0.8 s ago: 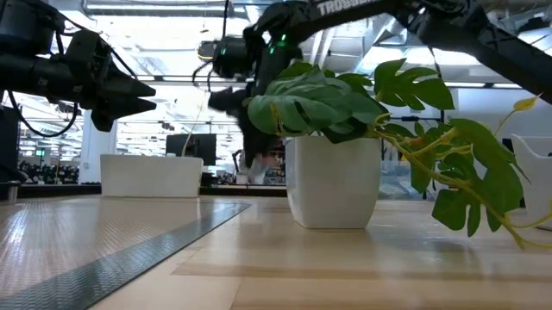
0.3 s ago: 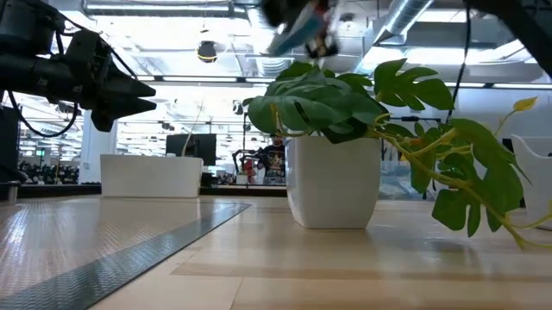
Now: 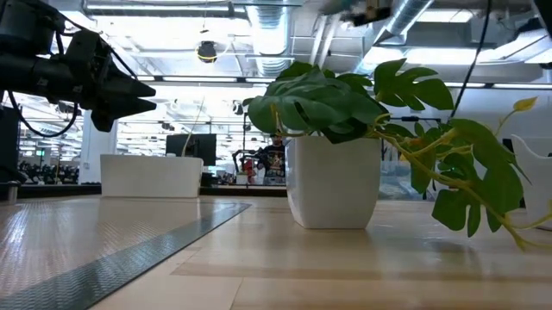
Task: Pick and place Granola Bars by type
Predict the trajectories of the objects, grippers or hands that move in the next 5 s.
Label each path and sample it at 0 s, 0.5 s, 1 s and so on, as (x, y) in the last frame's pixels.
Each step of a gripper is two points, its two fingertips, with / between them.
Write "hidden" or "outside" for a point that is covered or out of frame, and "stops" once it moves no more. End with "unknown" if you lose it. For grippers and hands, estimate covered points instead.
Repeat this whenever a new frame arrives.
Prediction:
wrapped granola bar: (352, 7) (549, 79) hidden hidden hidden hidden hidden hidden hidden hidden hidden
robot's right gripper: outside outside outside outside outside/(439, 19) (458, 22)/(438, 40) (441, 81)/(427, 91) (442, 68)/(430, 77) (446, 64)/(434, 75) stops

